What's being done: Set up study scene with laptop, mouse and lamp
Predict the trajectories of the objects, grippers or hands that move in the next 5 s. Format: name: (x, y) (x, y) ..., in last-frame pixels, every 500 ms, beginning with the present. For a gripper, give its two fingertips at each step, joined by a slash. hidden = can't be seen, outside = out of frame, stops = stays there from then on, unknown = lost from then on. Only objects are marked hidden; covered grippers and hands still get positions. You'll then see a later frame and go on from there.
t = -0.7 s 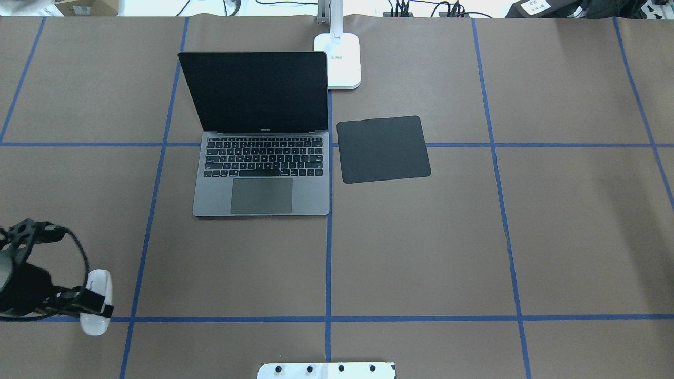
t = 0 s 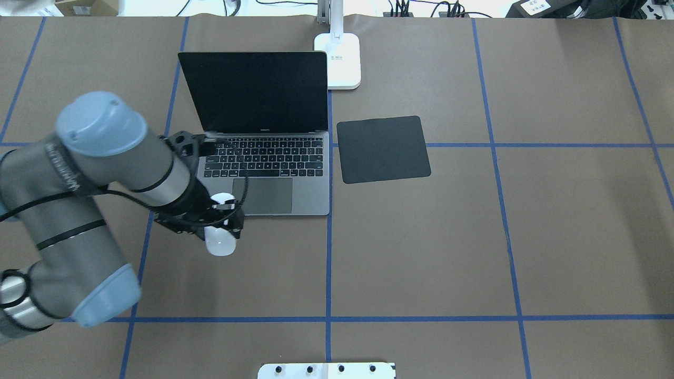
white computer mouse: (220, 224) (272, 197) (323, 169) (359, 149) (359, 143) stops
robot's left gripper: (209, 235)/(237, 234) (291, 190)/(319, 189) (336, 162)/(362, 160) (350, 148)/(374, 145) (346, 142)/(383, 139) (344, 146)/(382, 143) (286, 161)/(326, 162) (164, 171)/(204, 180) (8, 162)/(48, 181) outside outside

